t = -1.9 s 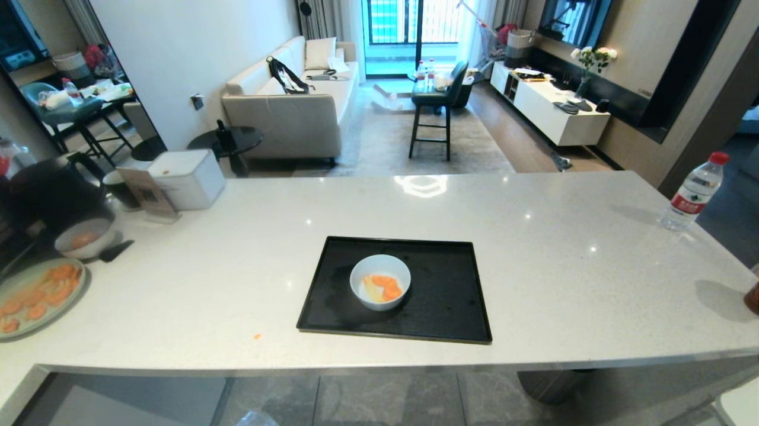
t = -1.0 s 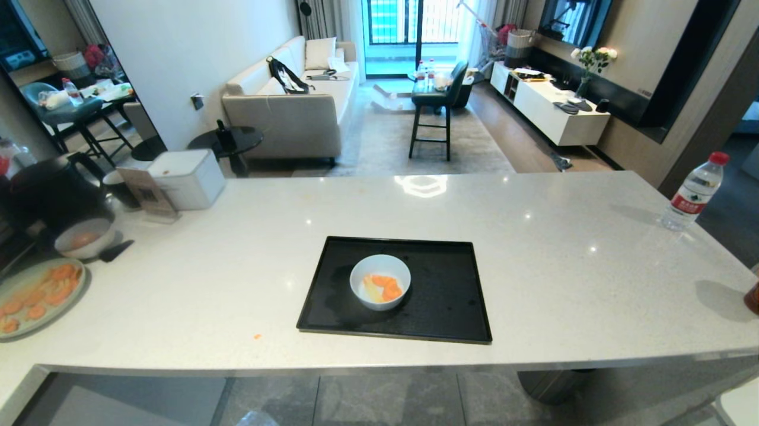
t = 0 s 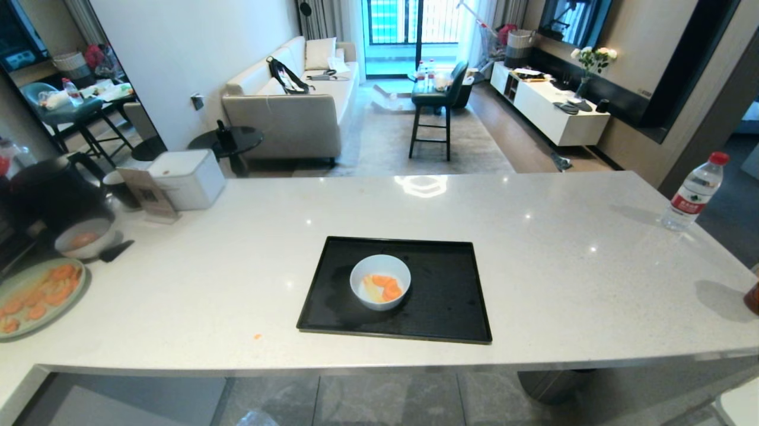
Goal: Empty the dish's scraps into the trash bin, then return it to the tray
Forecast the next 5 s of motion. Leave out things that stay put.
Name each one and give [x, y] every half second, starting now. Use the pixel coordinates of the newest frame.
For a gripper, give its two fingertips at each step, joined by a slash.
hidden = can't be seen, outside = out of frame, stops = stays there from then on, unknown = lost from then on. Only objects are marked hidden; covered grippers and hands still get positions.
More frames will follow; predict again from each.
robot's left gripper: outside [63, 417]/[64, 419] [132, 306]/[133, 308] [243, 219]/[245, 221] [311, 159]/[313, 160] [308, 184]/[309, 185] [304, 215]/[305, 216] [310, 235]/[320, 246] [327, 239]/[355, 264] [339, 239]/[377, 264] [338, 241]/[384, 257]

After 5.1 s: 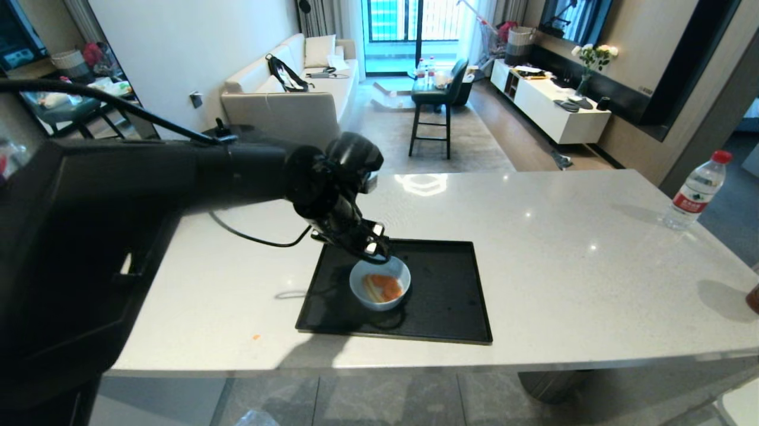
light blue bowl with food scraps: [381, 282] [381, 282] [381, 282] [377, 282] [375, 282] [375, 282] [375, 280] [374, 279] stops
robot's left gripper: [338, 241]/[386, 254] [325, 254]/[372, 262] [312, 262]/[359, 269] [308, 269]/[354, 277] [310, 272]/[356, 280] [318, 278]/[365, 286] [323, 277]/[369, 284] [313, 270]/[360, 276] [304, 269]/[351, 275] [302, 272]/[348, 278] [310, 273]/[356, 280]

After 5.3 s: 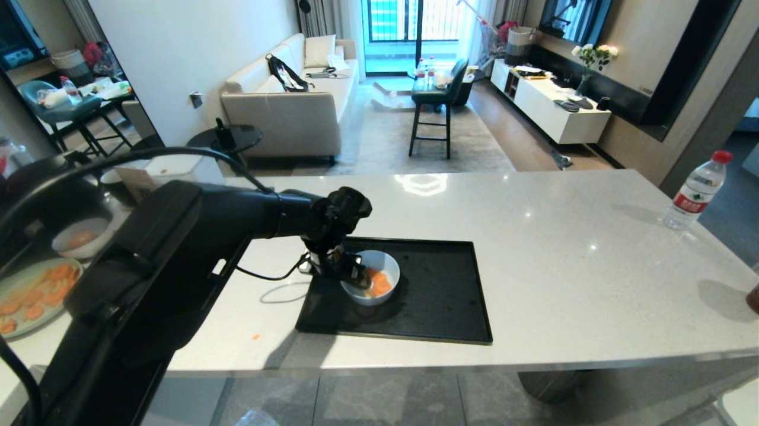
light blue bowl with food scraps: [370, 277] [370, 277] [364, 277] [362, 282] [361, 288] [350, 291] [332, 291] [297, 281] [231, 302] [178, 340] [146, 377]
robot's left gripper: [313, 273]/[359, 281] [322, 273]/[358, 280] [337, 280]/[339, 281] [335, 289]/[336, 289] [334, 284]/[336, 284] [323, 291]/[325, 291] [298, 291]/[300, 290] [271, 276]/[273, 275] [185, 306]/[187, 306] [136, 349]/[139, 348] [97, 393]/[100, 392]

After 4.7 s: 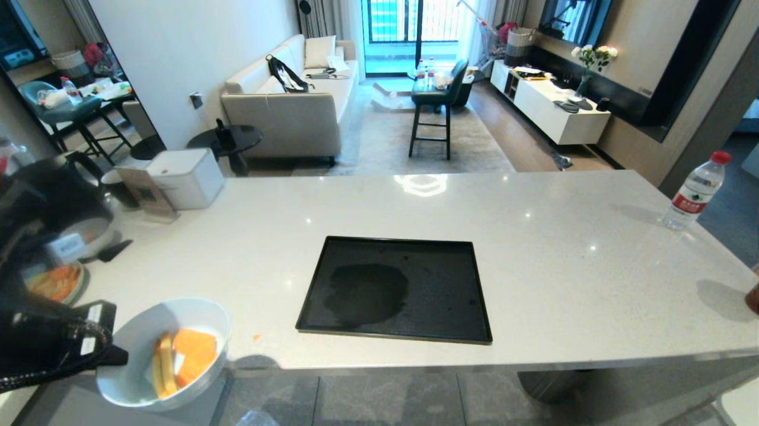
light blue bowl with food scraps: [164, 354] [137, 388] [126, 407] [125, 415] [125, 422] [125, 424] stops
robot's left gripper: [122, 362]/[125, 361] [86, 405]/[88, 404] [74, 425]/[76, 425] outside outside outside outside outside outside stops

